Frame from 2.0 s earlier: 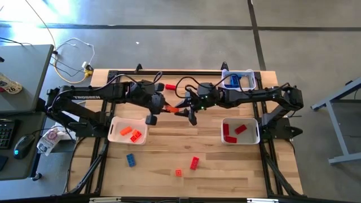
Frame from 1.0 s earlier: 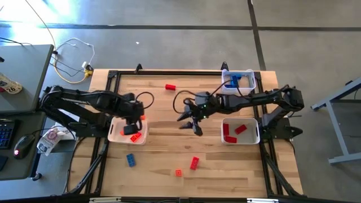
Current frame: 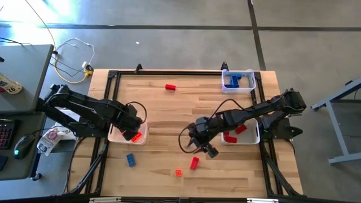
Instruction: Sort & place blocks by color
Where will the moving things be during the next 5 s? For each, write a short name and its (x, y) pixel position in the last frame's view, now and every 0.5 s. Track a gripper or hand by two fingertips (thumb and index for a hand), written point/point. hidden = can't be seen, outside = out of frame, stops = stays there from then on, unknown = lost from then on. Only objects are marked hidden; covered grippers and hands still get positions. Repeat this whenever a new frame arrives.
red block: (195, 163) (195, 163) (195, 163) (194, 163) (193, 163) (193, 160) (196, 149) (204, 128) hidden hidden hidden
robot's left gripper: (123, 123)/(125, 125) (124, 126)/(127, 130) (122, 126)/(127, 132) (123, 129)/(127, 135) (124, 128)/(128, 135) (127, 127)/(131, 133) (135, 128)/(138, 135) (137, 132)/(140, 139) (136, 135)/(139, 142) (135, 141)/(137, 149) (133, 145)/(134, 153)
robot's right gripper: (194, 154)/(189, 147) (199, 163)/(193, 158) (200, 168)/(193, 164) (198, 166)/(192, 162) (198, 164)/(192, 160) (198, 162)/(195, 159) (198, 149)/(197, 145) (210, 127)/(210, 123) (228, 121)/(230, 117) (233, 131)/(236, 127) (234, 135)/(236, 131)

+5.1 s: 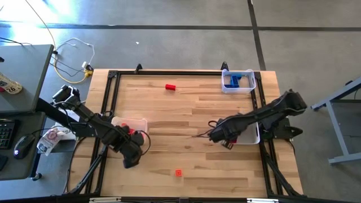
robot's left gripper: (132, 146)/(134, 154) (127, 151)/(131, 157) (121, 156)/(128, 161) (126, 162)/(133, 164) (131, 159)/(138, 159) (128, 163)/(136, 163) stops
robot's right gripper: (234, 134)/(236, 130) (234, 129)/(238, 122) (235, 129)/(239, 122) (235, 129)/(239, 122) (235, 129)/(237, 122) (234, 130)/(236, 122) (231, 130)/(233, 122) (231, 130)/(233, 122) (231, 130)/(233, 122) stops

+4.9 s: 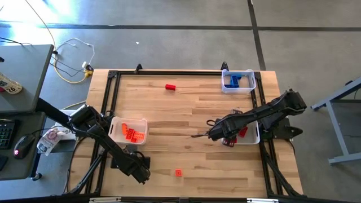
blue block: hidden hidden hidden hidden (173, 143) (182, 141) hidden hidden hidden hidden hidden
white plastic bin: (240, 131) (235, 133) (230, 135) stops
robot's left gripper: (128, 163)/(135, 163) (133, 162)/(137, 164) (145, 165)/(148, 167) (157, 154)/(159, 157) (168, 145)/(169, 149) (180, 140)/(180, 144) (183, 138)/(182, 141) (188, 131)/(187, 134) (190, 120)/(189, 125) (186, 98)/(189, 105) (183, 95)/(185, 102)
robot's right gripper: (232, 132)/(234, 124) (230, 133)/(232, 126) (214, 140)/(215, 132) (215, 141)/(216, 133) (211, 146)/(209, 137) (200, 146)/(195, 138) (191, 141)/(186, 133) (189, 135)/(186, 129) (190, 124)/(188, 121) (197, 105)/(196, 102) (209, 89)/(210, 85)

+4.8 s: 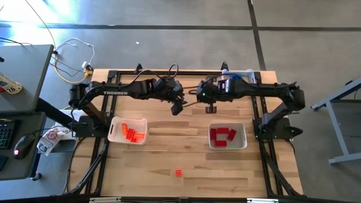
hand on the left: outside outside outside (143, 202)/(140, 197) (138, 195)/(136, 186) (137, 192)/(135, 182) (136, 189)/(136, 179) (135, 185)/(137, 175) (135, 186)/(137, 177) (135, 188)/(136, 181) (133, 191)/(134, 185)
robot's left gripper: (184, 96)/(187, 102) (182, 96)/(185, 103) (179, 89)/(181, 96) (175, 70)/(178, 77) (171, 64)/(175, 71) (171, 63)/(174, 70) (168, 56)/(171, 63) (170, 62)/(172, 69) (172, 76)/(172, 83) (171, 83)/(171, 89) (170, 88)/(170, 91)
robot's right gripper: (204, 96)/(204, 93) (218, 79)/(219, 77) (226, 73)/(228, 71) (227, 78)/(229, 77) (224, 79)/(228, 76) (223, 74)/(228, 71) (222, 72)/(227, 69) (219, 74)/(224, 71) (216, 76)/(221, 73) stops

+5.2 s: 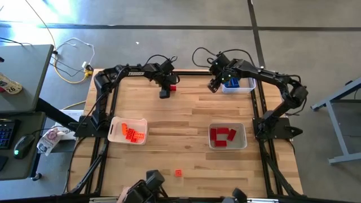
red block: (171, 88) (178, 99) (185, 105) (192, 110) (194, 114) (196, 117) (197, 118) hidden hidden hidden hidden
hand on the left: (133, 193)/(133, 186) (139, 201)/(138, 196) outside outside outside outside outside outside outside outside outside
robot's left gripper: (170, 89)/(170, 91) (176, 98)/(176, 100) (184, 103)/(183, 105) (191, 108)/(191, 110) (194, 114)/(194, 116) (196, 114)/(195, 116) (196, 115)/(195, 117) (195, 112)/(195, 115) (194, 112)/(194, 115) (196, 112)/(195, 116) (194, 106)/(194, 112)
robot's right gripper: (211, 84)/(215, 80) (202, 99)/(204, 94) (198, 112)/(198, 106) (195, 113)/(194, 107) (196, 116)/(196, 110) (197, 121)/(197, 114) (198, 120)/(199, 114) (200, 119)/(200, 112) (196, 117)/(197, 110) (197, 115)/(198, 113) (208, 117)/(209, 115)

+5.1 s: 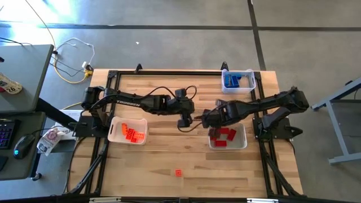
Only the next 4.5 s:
red block: (223, 131) hidden hidden hidden (223, 131) (223, 131) (231, 131) (237, 134) stops
red block: hidden hidden hidden hidden (223, 136) (224, 136) (231, 136) (237, 139) stops
white plastic bin: (228, 136) (228, 136) (228, 136) (228, 136) (228, 136) (228, 136) (236, 137) (241, 140) stops
robot's left gripper: (193, 104)/(193, 111) (192, 105)/(192, 111) (190, 107)/(190, 113) (181, 105)/(181, 112) (170, 97)/(171, 104) (168, 95)/(169, 102) (167, 95)/(168, 103) (167, 96)/(168, 103) (168, 107)/(168, 114) (164, 127)/(164, 134)
robot's right gripper: (211, 119)/(211, 117) (221, 129)/(222, 127) (226, 137)/(228, 132) (214, 135)/(216, 128) (200, 135)/(200, 128) (205, 136)/(205, 129) (213, 135)/(215, 128) (221, 139)/(222, 132) (217, 139)/(218, 132) (209, 137)/(211, 130)

